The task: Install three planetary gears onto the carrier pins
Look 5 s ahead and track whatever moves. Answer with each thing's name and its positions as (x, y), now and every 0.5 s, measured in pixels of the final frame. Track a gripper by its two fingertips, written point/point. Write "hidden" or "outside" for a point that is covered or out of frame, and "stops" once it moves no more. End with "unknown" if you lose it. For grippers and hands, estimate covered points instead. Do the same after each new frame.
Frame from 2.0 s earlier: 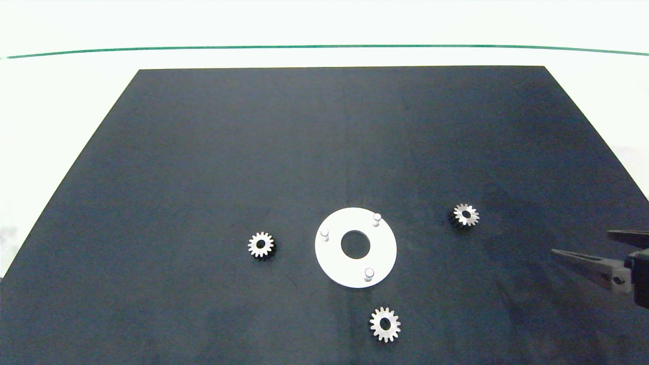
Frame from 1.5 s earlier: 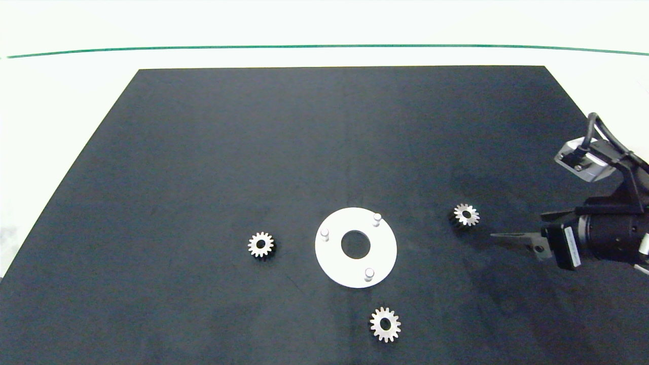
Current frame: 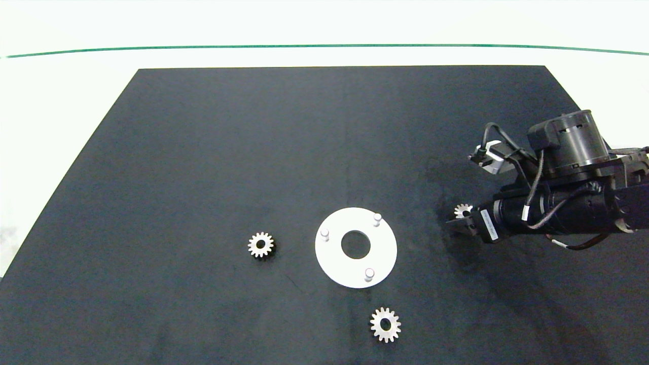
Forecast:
small metal gear: (464, 216) (464, 216) (464, 216) (463, 215) (464, 216) (454, 204) (416, 198) (390, 206) hidden hidden hidden
robot's right gripper: (452, 221)/(484, 208) (451, 221)/(476, 211) (449, 217)/(467, 210) (452, 216)/(464, 211) (456, 215)/(462, 212) (447, 204)/(453, 200) (410, 198)/(417, 193) (385, 206)/(391, 202) (377, 215)/(383, 210) stops

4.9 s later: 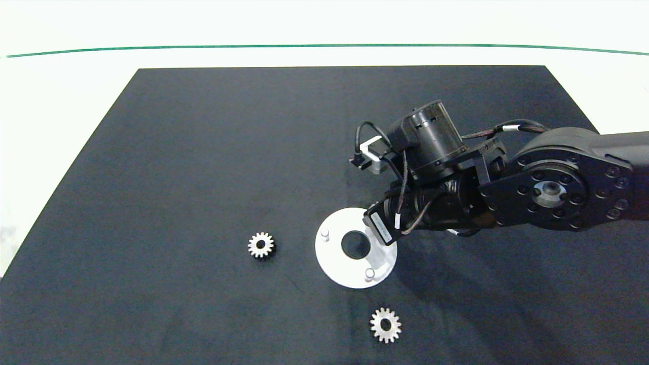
robot's right gripper: (374, 211)/(380, 207) (356, 223)/(399, 194) (357, 230)/(401, 199) (404, 336)/(446, 273) (381, 361)/(423, 291) (364, 361)/(405, 293) (367, 354)/(406, 295) (361, 345)/(397, 296) (364, 341)/(393, 302) (367, 335)/(391, 304) (370, 328)/(387, 307)

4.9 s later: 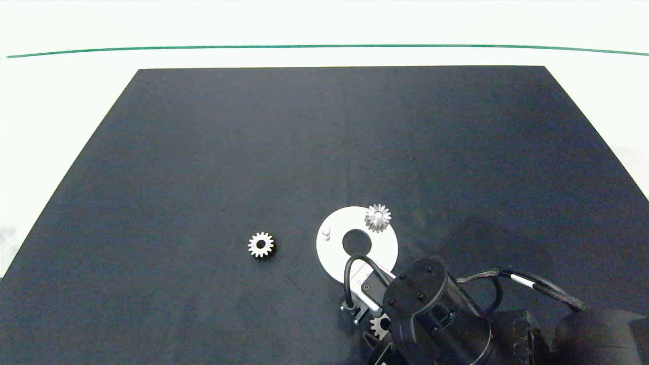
small metal gear: (384, 324) (385, 324) (383, 309) (379, 290) (374, 274) (370, 266) (372, 270) stops
robot's left gripper: outside outside outside outside outside outside outside outside outside outside (92, 304)/outside
robot's right gripper: (369, 329)/(387, 306) (375, 325)/(386, 310) (374, 315)/(382, 305) (376, 282)/(385, 273) (367, 266)/(377, 258) (362, 267)/(371, 259) (356, 278)/(384, 254) (346, 287)/(393, 246) (376, 249)/(432, 211) (604, 214)/outside outside

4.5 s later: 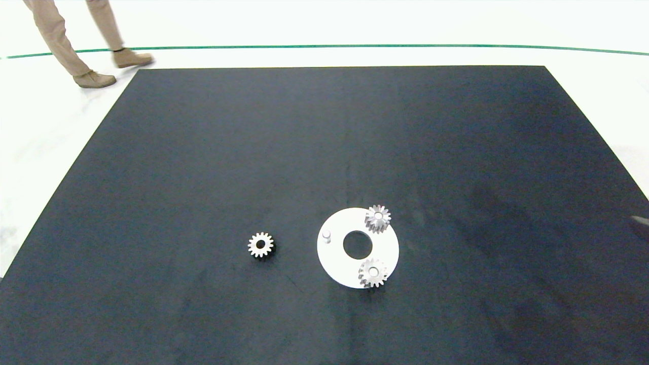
robot's left gripper: outside (98, 299)/outside (176, 268)/(219, 327) (217, 245)/(259, 294) (241, 238)/(282, 283) (249, 230)/(288, 270) (250, 235)/(282, 267) (251, 236)/(277, 262) (254, 239)/(274, 259) (257, 241)/(271, 256) (260, 245)/(268, 253)
robot's right gripper: (626, 216)/outside outside stops

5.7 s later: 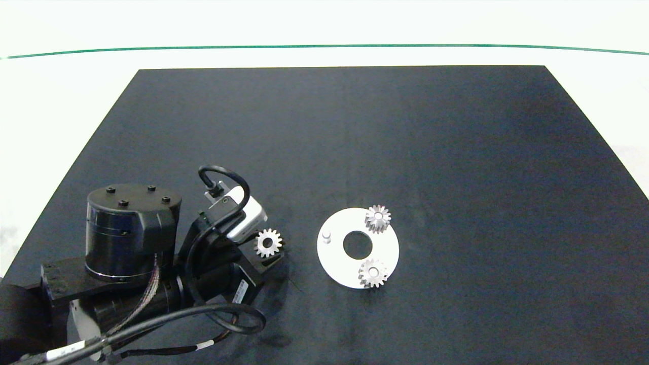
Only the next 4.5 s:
small metal gear: (269, 244) (294, 238) (317, 233) (321, 232) (326, 234) stops
robot's left gripper: (269, 245)/(275, 251) (305, 236)/(311, 243) (316, 233)/(322, 240) (319, 235)/(325, 242) (325, 233)/(331, 240) (329, 232)/(335, 239) (327, 232)/(333, 238) (308, 214)/(348, 258) (308, 212)/(349, 257) (247, 179)/(294, 219)

